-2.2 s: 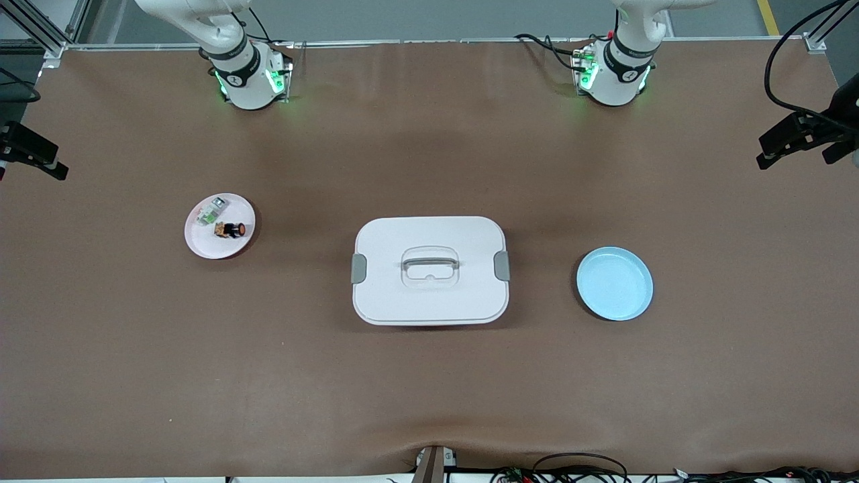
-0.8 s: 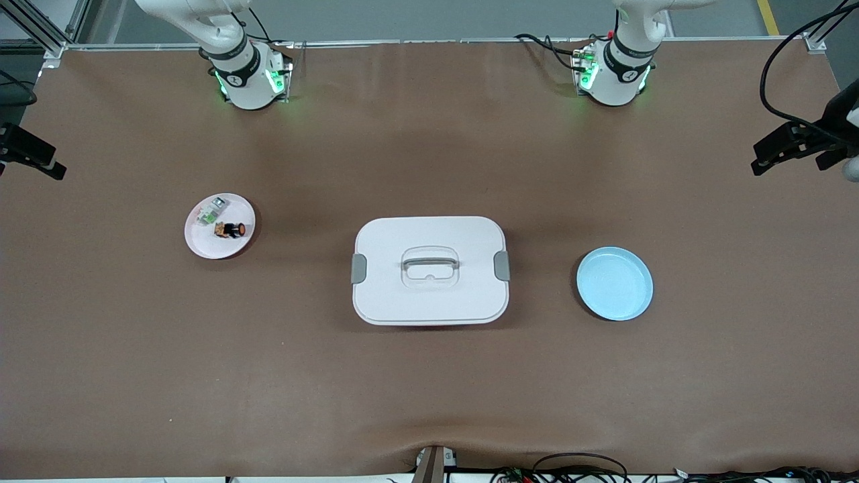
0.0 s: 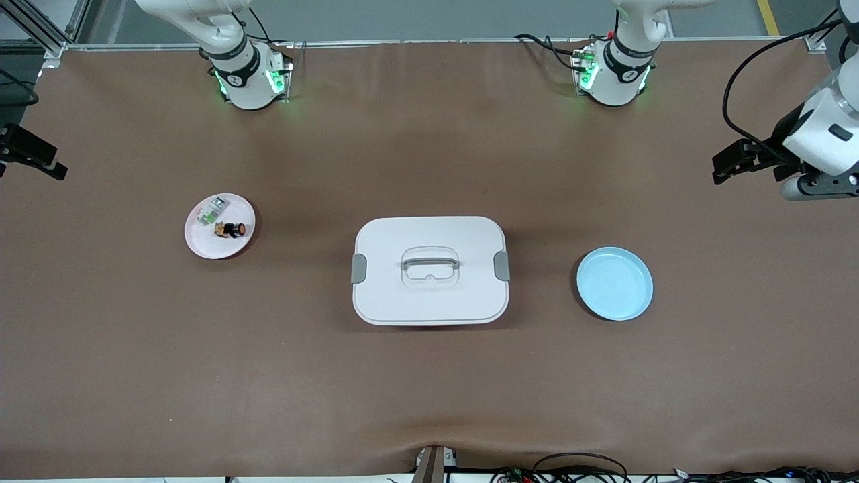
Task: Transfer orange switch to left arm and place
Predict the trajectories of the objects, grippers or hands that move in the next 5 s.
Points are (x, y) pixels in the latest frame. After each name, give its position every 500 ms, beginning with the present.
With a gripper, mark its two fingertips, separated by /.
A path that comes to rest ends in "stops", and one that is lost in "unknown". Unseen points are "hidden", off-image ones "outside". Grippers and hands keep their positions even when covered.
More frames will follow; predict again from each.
robot's left gripper: (717, 180)/(773, 177) (711, 189)/(766, 186) (702, 202)/(756, 200) (708, 203)/(763, 201) (725, 203)/(783, 202) (725, 216)/(780, 215) (724, 219)/(778, 217) (729, 220)/(783, 218) stops

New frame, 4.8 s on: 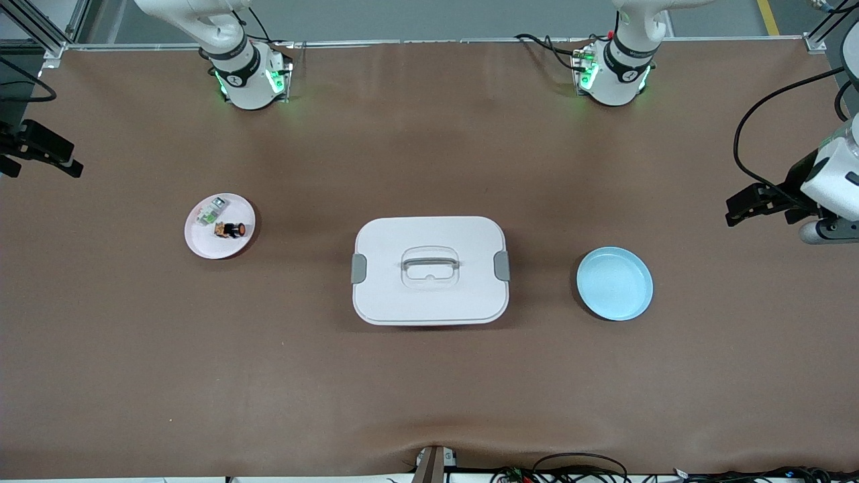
robot's left gripper: (730, 222)/(785, 219) (732, 220)/(787, 217) (726, 219)/(782, 218) (727, 219)/(783, 218) (724, 220)/(779, 218) (723, 221)/(778, 219) (723, 221)/(778, 220) (722, 220)/(777, 220) (717, 224)/(771, 224) (720, 235)/(776, 234) (722, 236)/(778, 235)
robot's right gripper: (21, 172)/(78, 172) (21, 170)/(79, 171) (19, 169)/(77, 169) (19, 169)/(77, 169) (19, 169)/(77, 169) (20, 169)/(78, 169) (20, 170)/(77, 170) (62, 202)/(115, 203) (80, 214)/(130, 216) (107, 222)/(150, 225) (148, 223)/(185, 226)

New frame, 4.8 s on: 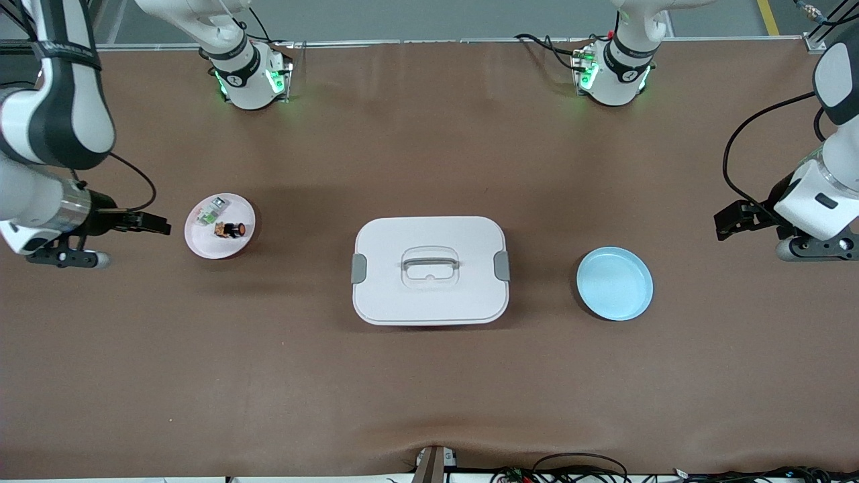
orange and black switch: (230, 229) (230, 229) (230, 229) (230, 229) (230, 229) (230, 229) (230, 225) (230, 214) (251, 206) (302, 201) (363, 197)
robot's left gripper: (721, 236)/(777, 235) (724, 237)/(780, 237) (725, 238)/(781, 237) (721, 237)/(777, 237) (720, 237)/(777, 237) (709, 239)/(765, 240) (694, 239)/(749, 241) (692, 239)/(746, 241) (657, 242)/(705, 242) (592, 218)/(632, 225) (536, 196)/(577, 209)
robot's right gripper: (127, 227)/(167, 230) (168, 217)/(203, 219) (197, 216)/(229, 219) (207, 229)/(239, 231) (209, 230)/(241, 230) (211, 229)/(242, 229) (216, 228)/(240, 228) (224, 214)/(245, 216) (238, 201)/(259, 211) (306, 186)/(325, 207) (363, 189)/(377, 218)

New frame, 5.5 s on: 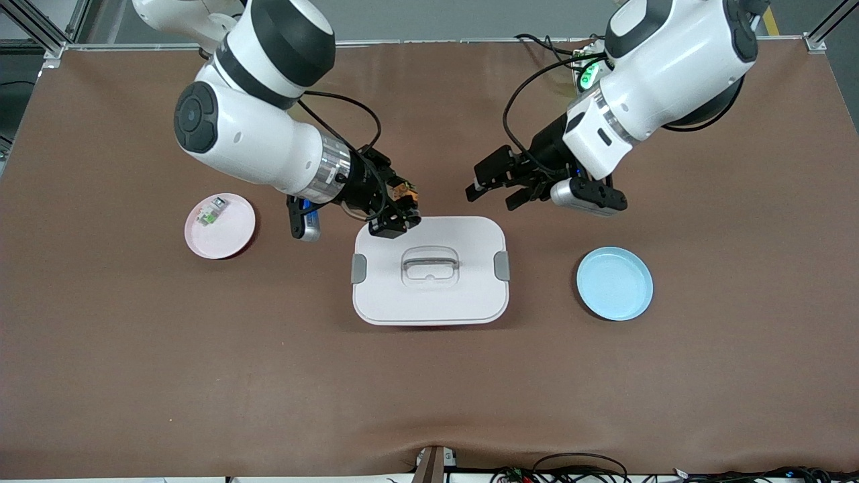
orange and black switch: (404, 196) (433, 197) (455, 205) (460, 209) (460, 210) (470, 222) (523, 257) (610, 286) (663, 290) (678, 281) (676, 279)
robot's left gripper: (470, 196)/(507, 205) (443, 196)/(471, 201) (440, 196)/(468, 200) (443, 201)/(471, 206) (445, 206)/(472, 212) (447, 208)/(461, 211) (512, 253)/(526, 254) (604, 282)/(619, 283) (653, 279)/(670, 283) (674, 268)/(689, 277) (682, 264)/(694, 275)
robot's right gripper: (406, 188)/(414, 223) (438, 187)/(444, 222) (460, 199)/(464, 235) (459, 199)/(463, 235) (464, 193)/(467, 231) (466, 194)/(469, 231) (457, 191)/(461, 241) (359, 178)/(393, 209) (199, 200)/(247, 209) (125, 208)/(178, 210) (90, 210)/(141, 210)

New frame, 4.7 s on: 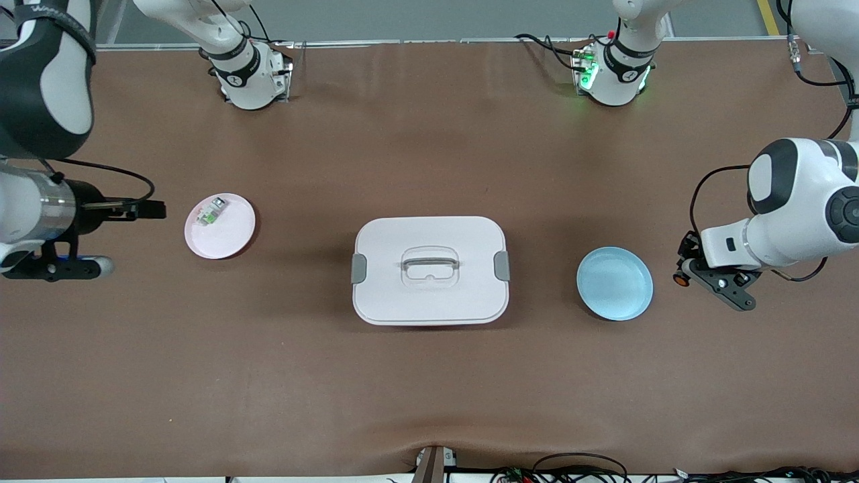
orange and black switch: (682, 275) (673, 282) (653, 288) (626, 285) stops
robot's left gripper: (681, 263)/(694, 273) (677, 270)/(688, 281) (660, 278)/(669, 291) (633, 276)/(639, 289) (624, 274)/(629, 287) (618, 272)/(629, 301) (635, 292)/(661, 325) (652, 298)/(695, 321) (656, 298)/(705, 301) (687, 288)/(738, 282) (722, 276)/(776, 267)
robot's right gripper: (110, 210)/(163, 210) (88, 209)/(139, 209) (63, 199)/(116, 202) (35, 187)/(91, 198) (24, 192)/(81, 195) (36, 177)/(90, 177) stops

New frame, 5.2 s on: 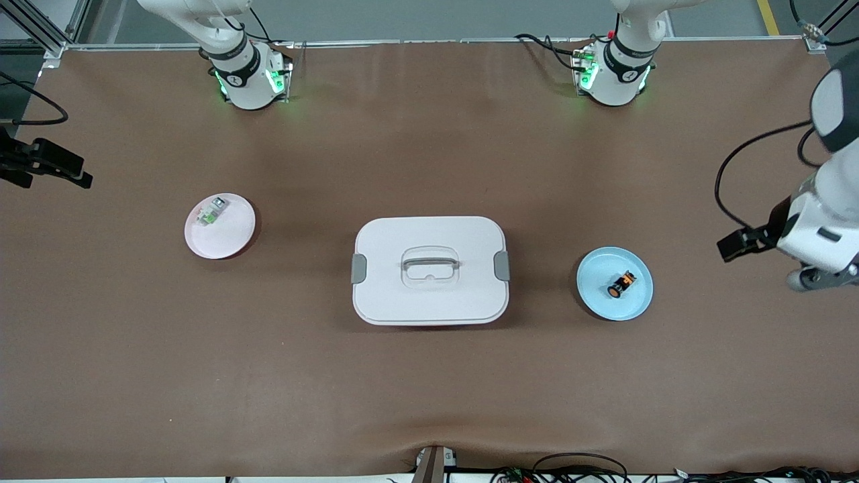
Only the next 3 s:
robot's left gripper: (727, 257)/(782, 246) (751, 200)/(809, 190) (757, 163)/(816, 155) (754, 148)/(813, 141) (744, 140)/(803, 134) (735, 141)/(794, 139) (727, 147)/(786, 146)

